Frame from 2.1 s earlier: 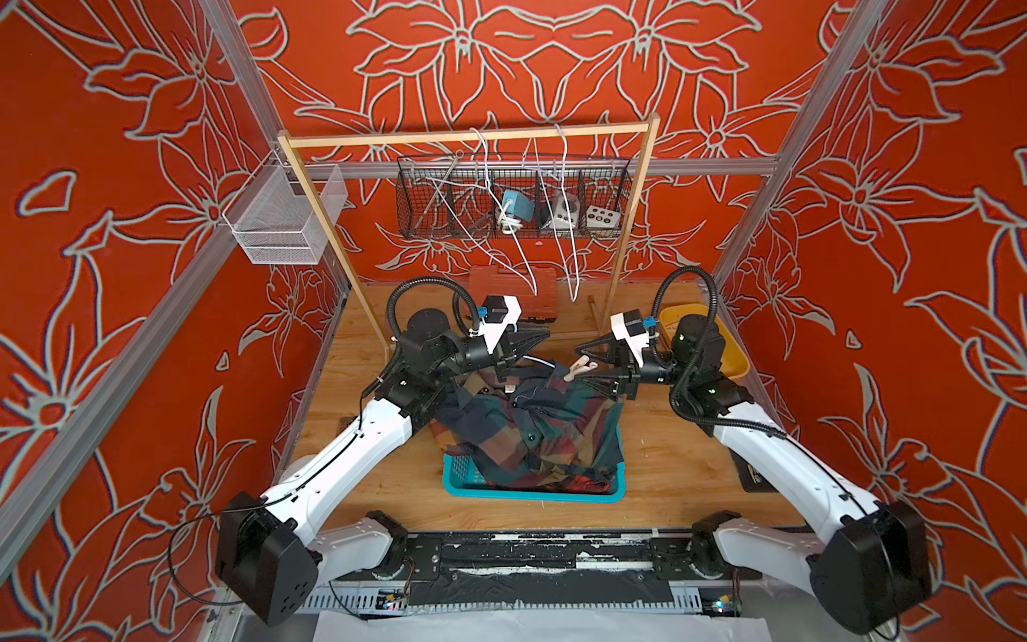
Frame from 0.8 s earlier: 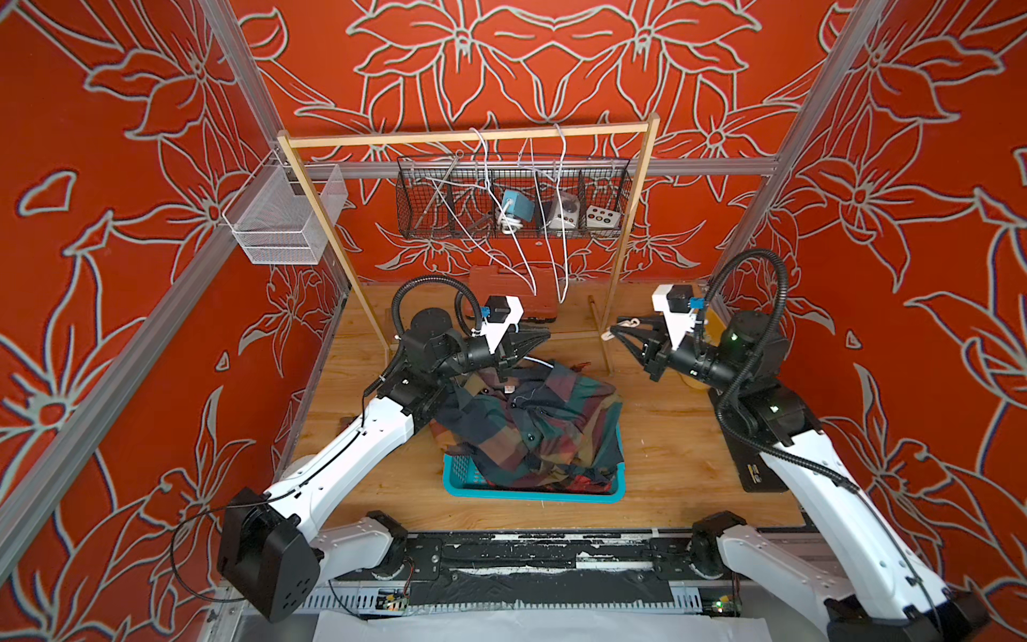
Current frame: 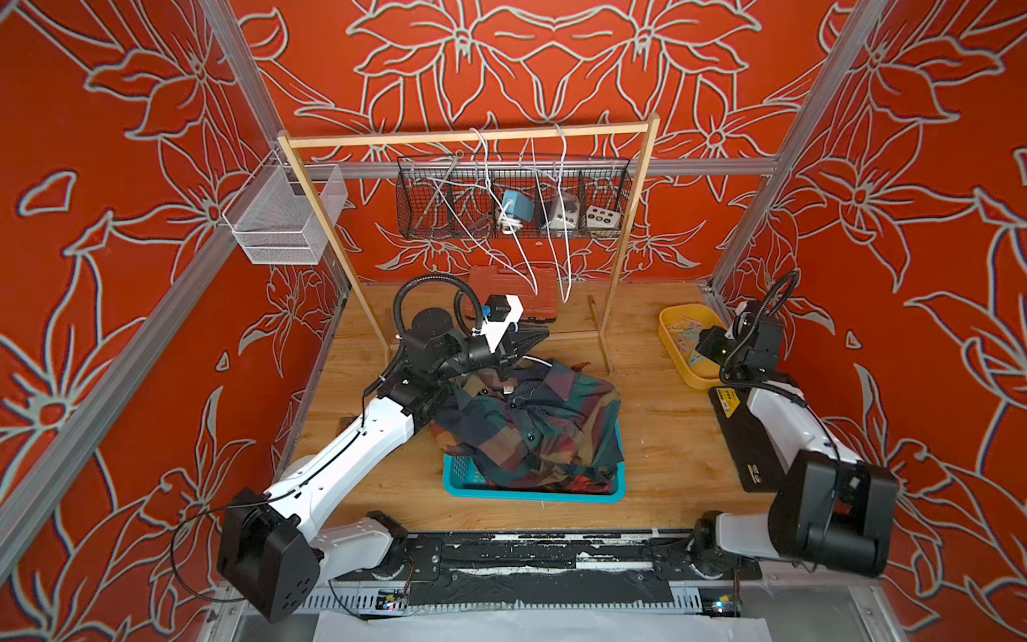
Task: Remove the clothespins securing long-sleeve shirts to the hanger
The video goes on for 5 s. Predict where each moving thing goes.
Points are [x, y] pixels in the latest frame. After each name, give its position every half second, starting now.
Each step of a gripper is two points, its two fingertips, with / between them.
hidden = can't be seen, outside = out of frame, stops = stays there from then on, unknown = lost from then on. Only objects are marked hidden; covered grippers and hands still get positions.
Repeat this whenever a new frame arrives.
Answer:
white wire hanger: [523, 368] [523, 368] [523, 368] [524, 368] [526, 369] [536, 362] [553, 349] [555, 353] [551, 361] stops
left gripper: [550, 332]/[546, 337] [550, 332]/[546, 337] [550, 332]/[546, 337] [554, 334]/[549, 339] [558, 337]/[553, 342] [547, 323]/[548, 340] [514, 309]/[527, 345] [497, 329]/[505, 363] [502, 332]/[508, 356] [504, 339]/[506, 350] [501, 338]/[502, 345]
right gripper: [698, 334]/[696, 343] [688, 327]/[688, 340] [619, 321]/[607, 340] [569, 362]/[566, 386] [551, 367]/[548, 383] [557, 371]/[556, 379] [580, 368]/[580, 375] [584, 371]/[584, 377] [580, 378]/[580, 385] [577, 378]/[577, 384] [571, 382]/[571, 389]

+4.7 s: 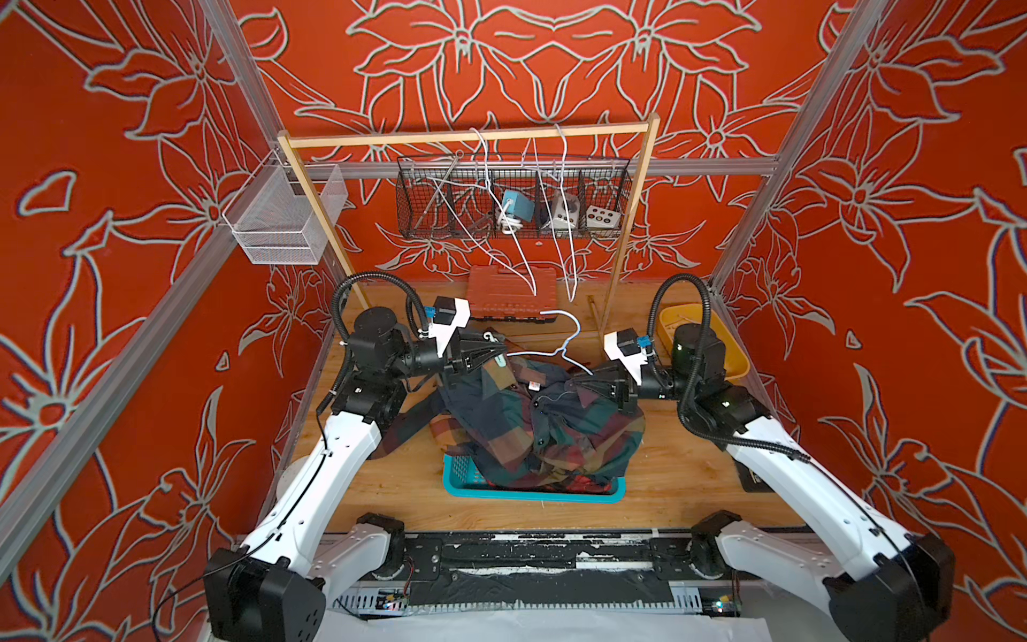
mint green clothespin: [496, 350] [489, 342] [484, 342] [485, 340] [487, 336] [489, 334] [489, 334] [489, 334] [489, 334] [489, 332] [499, 327]
left gripper: [504, 342]/[505, 348] [499, 335]/[500, 341] [493, 335]/[494, 342] [491, 332]/[493, 339] [494, 328]/[495, 334] [496, 326]/[497, 332] [496, 326]/[497, 332] [495, 326]/[497, 332] [494, 326]/[496, 332] [489, 321]/[496, 334] [485, 315]/[499, 337]
right gripper: [576, 376]/[576, 382] [567, 388]/[567, 395] [567, 398]/[567, 404] [593, 390]/[588, 403] [601, 372]/[592, 392] [553, 360]/[545, 386] [517, 349]/[512, 372] [498, 339]/[493, 357] [486, 331]/[481, 345] [488, 331]/[485, 339] [499, 326]/[496, 334]

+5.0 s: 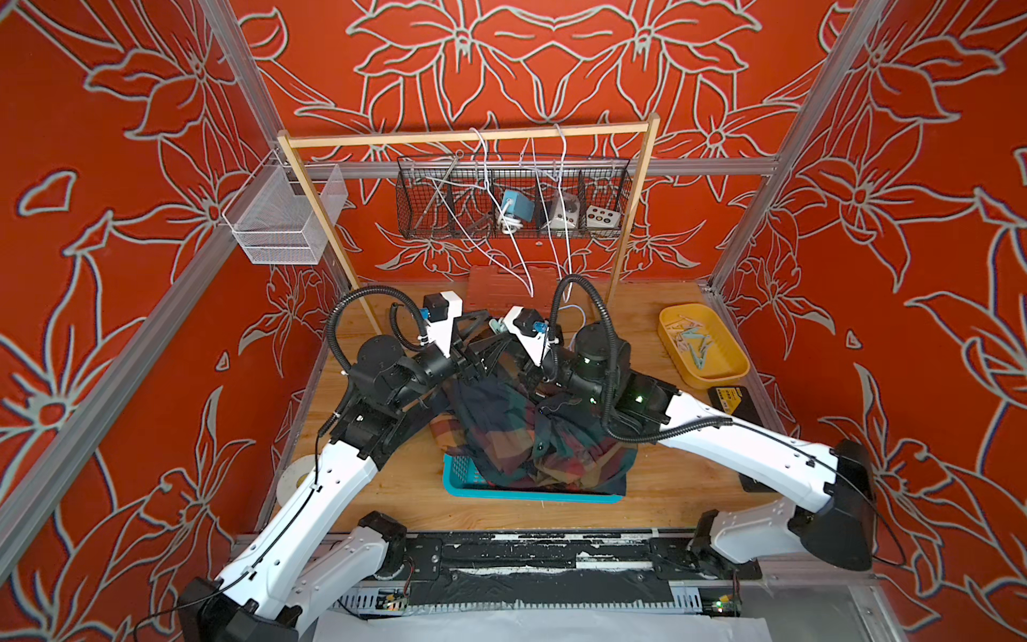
mint green clothespin: [499, 327] [615, 329] hidden hidden hidden hidden [685, 334] [685, 334] hidden hidden hidden
white wire hanger: [549, 360] [549, 360] [549, 360] [549, 360] [549, 360] [549, 360] [549, 360] [554, 356] [575, 355] [590, 351] [598, 338]
plaid long-sleeve shirt: [528, 419] [528, 419] [528, 419] [528, 419] [528, 419] [528, 419] [528, 419] [530, 418] [539, 416] [546, 414] [550, 408]
left gripper: [485, 315]/[499, 337] [471, 308]/[497, 335] [462, 306]/[495, 335] [460, 308]/[493, 335] [458, 308]/[491, 336] [456, 308]/[489, 337] [458, 311]/[492, 339] [459, 314]/[493, 341] [457, 326]/[490, 351] [461, 341]/[489, 367] [473, 352]/[491, 374]
right gripper: [499, 326]/[496, 334] [607, 333]/[604, 340] [668, 333]/[666, 340] [679, 325]/[677, 337] [650, 335]/[645, 348] [602, 360]/[594, 369] [572, 356]/[568, 367] [559, 351]/[558, 359] [578, 356]/[578, 361] [592, 353]/[592, 358] [599, 339]/[599, 343]

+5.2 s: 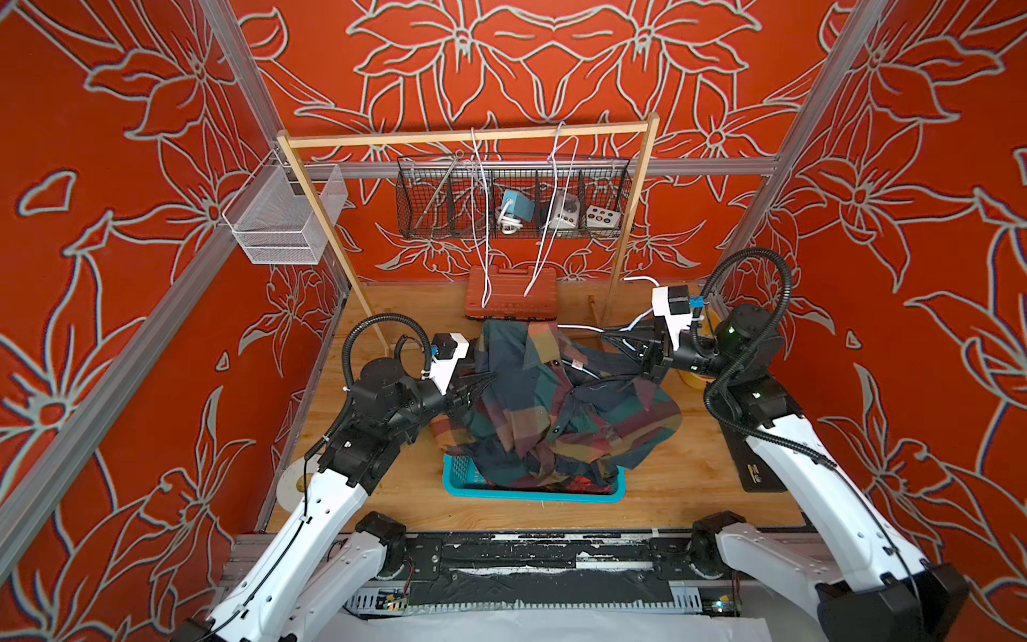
white wire hanger: [602, 332] [600, 334] [590, 340] [582, 346] [580, 350] [586, 351] [585, 349] [585, 344] [586, 342] stops
left gripper: [480, 356]/[493, 376] [478, 353]/[491, 371] [461, 344]/[468, 358] [444, 345]/[447, 355] [426, 339]/[432, 353] [428, 335]/[433, 356] [445, 338]/[453, 359] [463, 344]/[479, 366] [478, 351]/[487, 369] [486, 357]/[489, 366] [487, 358]/[489, 364]
right gripper: [603, 332]/[603, 337] [602, 334]/[602, 339] [598, 341]/[598, 346] [594, 348]/[594, 353] [596, 353]/[596, 358] [601, 354]/[601, 359] [600, 351]/[600, 356] [600, 345]/[600, 350] [603, 342]/[603, 347] [603, 339]/[603, 344] [602, 334]/[602, 338]

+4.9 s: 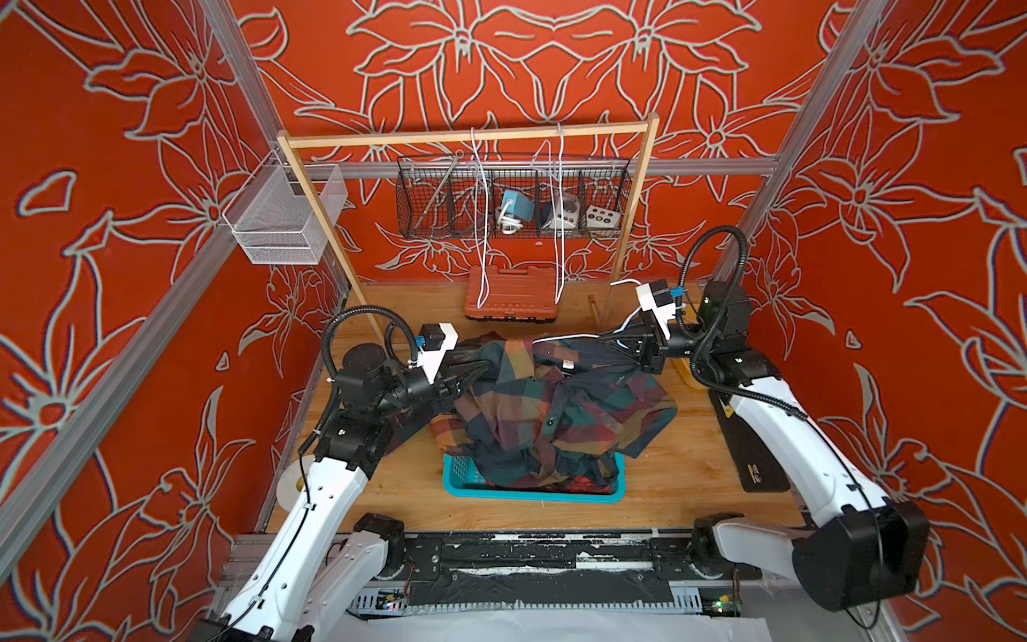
left gripper: [486, 358]/[489, 364] [488, 358]/[489, 363] [478, 349]/[481, 355] [462, 339]/[466, 347] [461, 342]/[465, 349] [470, 350]/[473, 356] [459, 343]/[463, 350] [447, 340]/[451, 348] [452, 342]/[455, 351] [468, 345]/[471, 354] [483, 347]/[486, 358]

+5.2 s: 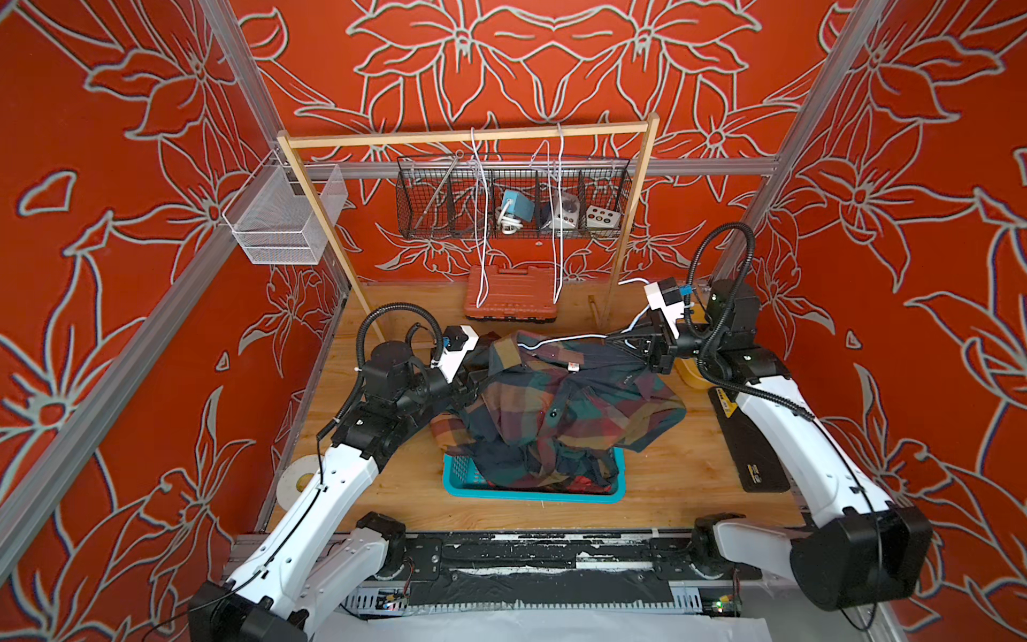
left gripper: [489, 348]/[493, 360] [479, 344]/[483, 354] [468, 339]/[472, 349] [466, 352]/[470, 361] [481, 355]/[484, 366] [487, 343]/[492, 354] [479, 343]/[483, 351] [466, 350]/[471, 358] [456, 362]/[460, 370] [450, 371]/[454, 380] [451, 371]/[462, 384]

